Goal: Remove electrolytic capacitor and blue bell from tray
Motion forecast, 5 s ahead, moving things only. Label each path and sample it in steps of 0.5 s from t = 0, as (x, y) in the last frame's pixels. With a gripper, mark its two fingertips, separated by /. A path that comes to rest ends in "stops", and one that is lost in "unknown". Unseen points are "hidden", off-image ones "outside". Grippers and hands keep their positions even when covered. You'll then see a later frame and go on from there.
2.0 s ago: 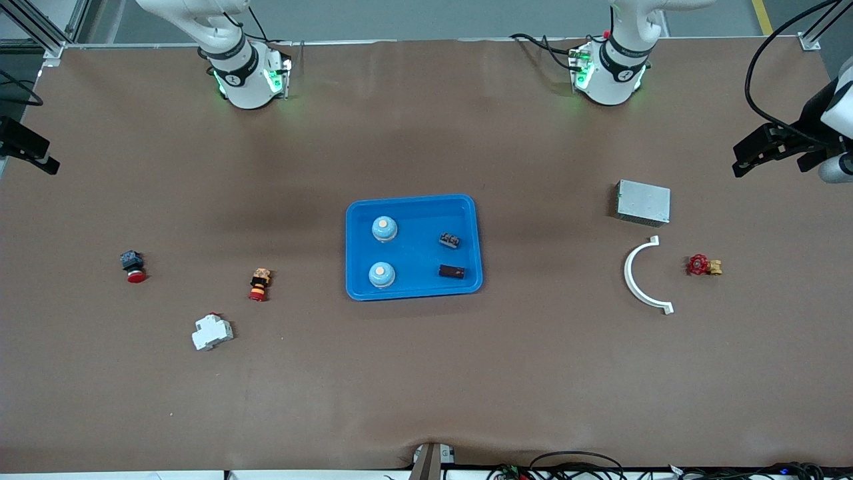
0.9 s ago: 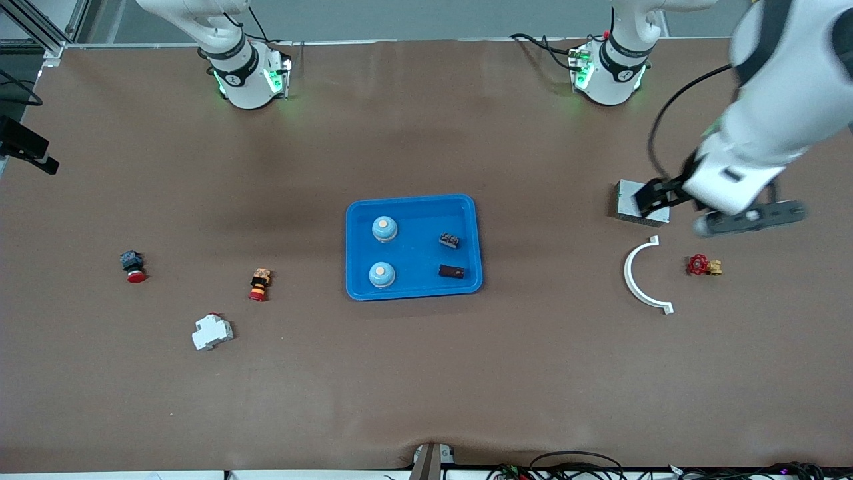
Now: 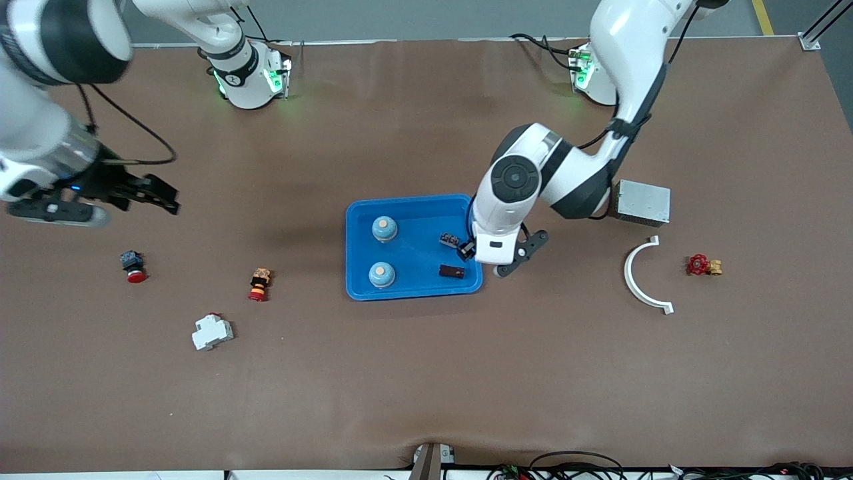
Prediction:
blue bell: (384, 228) (384, 228) (384, 228) (384, 228) (384, 228) (384, 228) (384, 228) (383, 232) (354, 239) (255, 243) (214, 241)
black electrolytic capacitor: (449, 241) hidden hidden hidden hidden hidden hidden hidden hidden (600, 279) (600, 279)
robot's left gripper: (470, 254)/(491, 236) (444, 256)/(457, 235) (440, 248)/(449, 231) (441, 247)/(449, 232) (449, 254)/(455, 243) (533, 274)/(537, 261) (577, 277)/(582, 265) (590, 285)/(596, 269) (559, 295)/(569, 260) (482, 284)/(490, 250) (449, 281)/(456, 255)
robot's right gripper: (129, 206)/(175, 210) (223, 223)/(263, 231) (305, 224)/(338, 236) (340, 221)/(370, 235) (359, 219)/(388, 234) (368, 223)/(396, 238) (371, 224)/(399, 239) (379, 226)/(399, 237) (347, 231)/(371, 241) (242, 242)/(269, 242) (203, 241)/(229, 237)

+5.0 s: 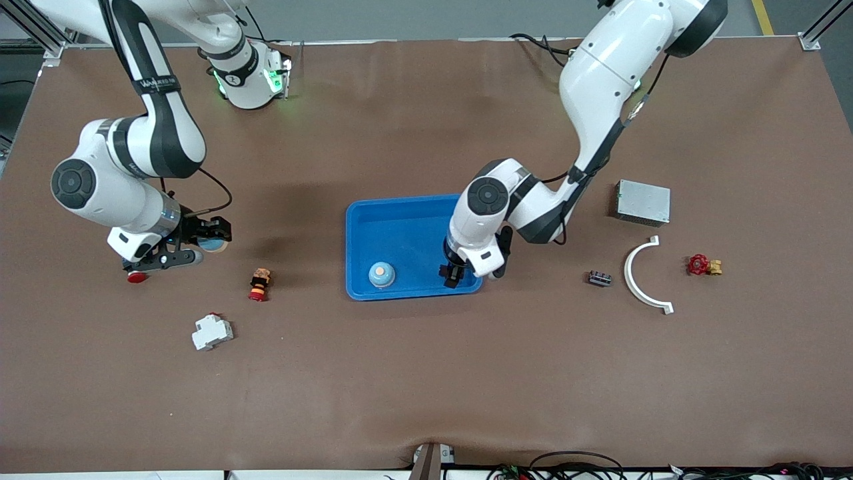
blue bell: (212, 241) (196, 253) (199, 255) (200, 257) (202, 262) stops
robot's left gripper: (448, 281)/(455, 255) (448, 277)/(451, 266) (465, 286)/(468, 275) (545, 285)/(549, 273) (611, 281)/(618, 271) (620, 280)/(627, 271) (639, 279)/(647, 270) stops
robot's right gripper: (202, 242)/(228, 237) (182, 256)/(209, 250) (185, 256)/(210, 251) (188, 258)/(212, 253) (193, 264)/(216, 259) (192, 267)/(216, 262) (192, 271)/(215, 267) (180, 272)/(212, 267) (190, 267)/(224, 268) (260, 263)/(294, 271) (320, 265)/(351, 277)

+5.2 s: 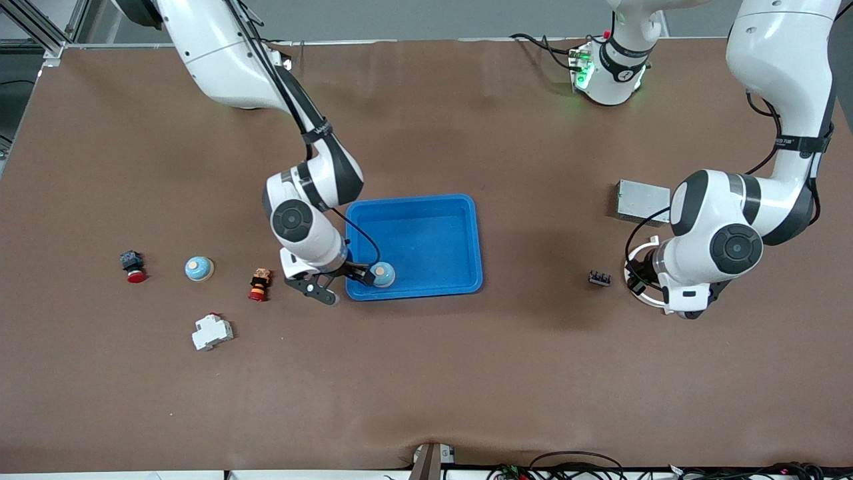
blue bell: (381, 275) (381, 275) (381, 275) (381, 275) (387, 269) (396, 258) (369, 265) (280, 280) (198, 286) (170, 295) (155, 305)
robot's left gripper: (634, 277)/(642, 268) (641, 277)/(650, 268) (653, 274)/(662, 265) (653, 271)/(662, 263) (653, 270)/(662, 261) (664, 269)/(673, 261) (667, 273)/(676, 265) (666, 277)/(677, 267) (674, 288)/(703, 263) (687, 280)/(726, 262) (719, 264)/(765, 253)
robot's right gripper: (336, 267)/(367, 281) (362, 267)/(391, 283) (366, 266)/(395, 282) (367, 265)/(395, 282) (376, 266)/(396, 278) (390, 250)/(410, 263) (372, 248)/(395, 260) (269, 277)/(296, 281) (183, 285)/(209, 280) (136, 299)/(160, 290) (134, 315)/(157, 303)

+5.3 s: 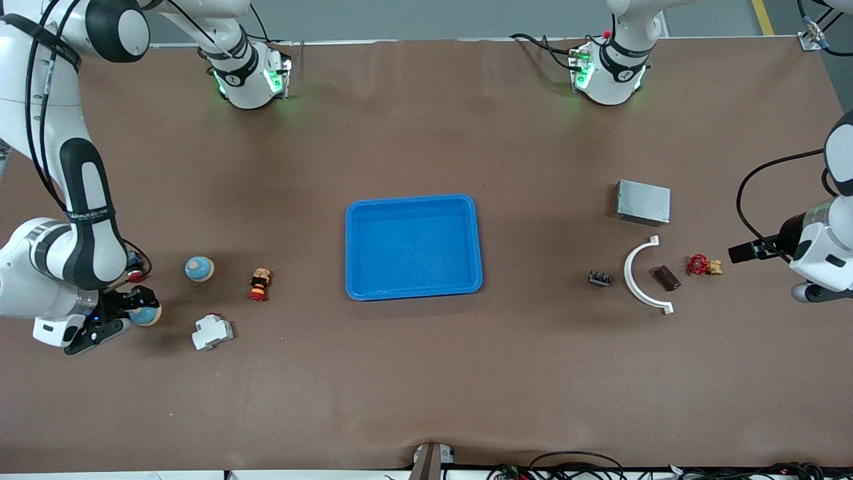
robot's left gripper: (734, 257)/(782, 247) (768, 261)/(820, 249) (784, 236)/(841, 222) (793, 191)/outside (770, 165)/(834, 156) (755, 151)/(817, 145) (750, 152)/(811, 146) (748, 150)/(810, 145) (739, 151)/(799, 146) (732, 146)/(792, 142) (726, 144)/(784, 142)
robot's right gripper: (132, 316)/(155, 304) (126, 316)/(149, 303) (126, 317)/(148, 304) (129, 316)/(151, 304) (131, 315)/(152, 303) (123, 319)/(155, 302) (123, 316)/(157, 305) (95, 300)/(136, 296) (72, 270)/(123, 269) (70, 240)/(122, 241) (60, 224)/(113, 224)

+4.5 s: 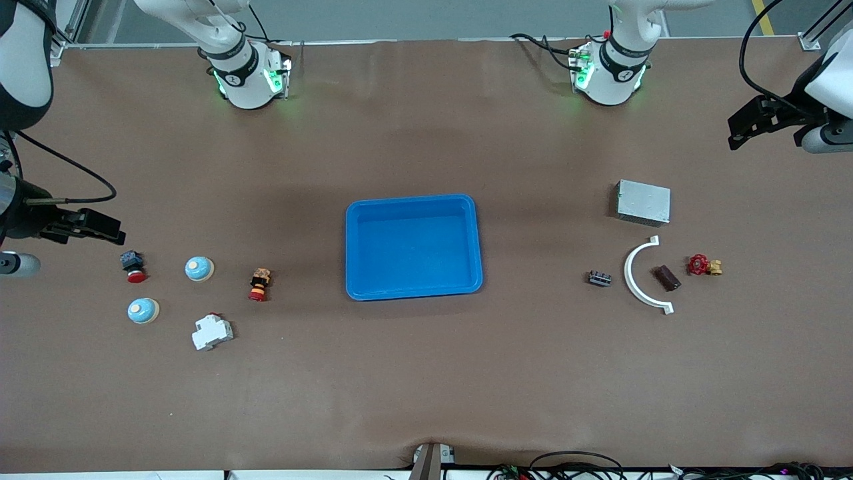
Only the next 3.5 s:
robot's right gripper: (70, 238)/(122, 239) (59, 223)/(112, 224) (37, 212)/(91, 213) (37, 204)/(91, 206) (40, 194)/(93, 196) (50, 193)/(103, 194) (50, 193)/(103, 194) (41, 186)/(95, 187)

